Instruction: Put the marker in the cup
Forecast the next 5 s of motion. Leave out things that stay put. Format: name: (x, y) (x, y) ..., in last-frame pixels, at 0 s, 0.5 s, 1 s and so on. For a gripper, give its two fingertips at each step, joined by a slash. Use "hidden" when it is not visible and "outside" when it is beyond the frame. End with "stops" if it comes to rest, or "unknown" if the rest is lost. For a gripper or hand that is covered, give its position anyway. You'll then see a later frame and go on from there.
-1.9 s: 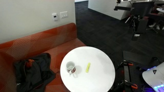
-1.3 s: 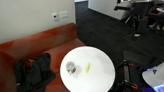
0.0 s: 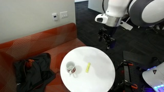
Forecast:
gripper: (100, 42)/(106, 49) (98, 42)/(105, 50) (95, 47)/(103, 54) (92, 53)/(100, 58) (89, 58)/(97, 62) (89, 59)/(96, 64) (88, 59)/(95, 64) (87, 61)/(94, 65) (87, 63)/(94, 67) (85, 64)/(92, 68) (85, 66)/(90, 69)

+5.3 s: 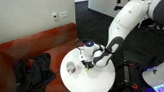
yellow marker: (88, 67) (87, 67) (87, 64) (88, 61) (87, 57) (87, 56) (87, 57) (85, 56) (83, 56) (81, 58) (77, 61)
gripper: (86, 67)/(89, 68) (86, 67)/(87, 68) (86, 64)/(88, 65) (87, 61)/(88, 62) (86, 56)/(87, 57) (86, 56)/(87, 57) (87, 57)/(87, 58) (84, 56)/(85, 57) (82, 56)/(84, 57) (80, 58)/(82, 59) (75, 61)/(77, 62)

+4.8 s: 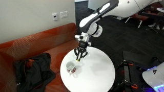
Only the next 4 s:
yellow marker: (78, 60) (75, 61) (74, 62) (73, 62) (72, 62) (71, 64) (71, 66) (71, 67) (71, 67)
gripper: (77, 60)/(79, 61) (74, 62)/(75, 63) (74, 61)/(76, 62) (72, 61)/(74, 62) (71, 63)/(73, 64) (70, 65)/(72, 66) (68, 65)/(73, 67) (66, 61)/(74, 65) (64, 59)/(74, 64)

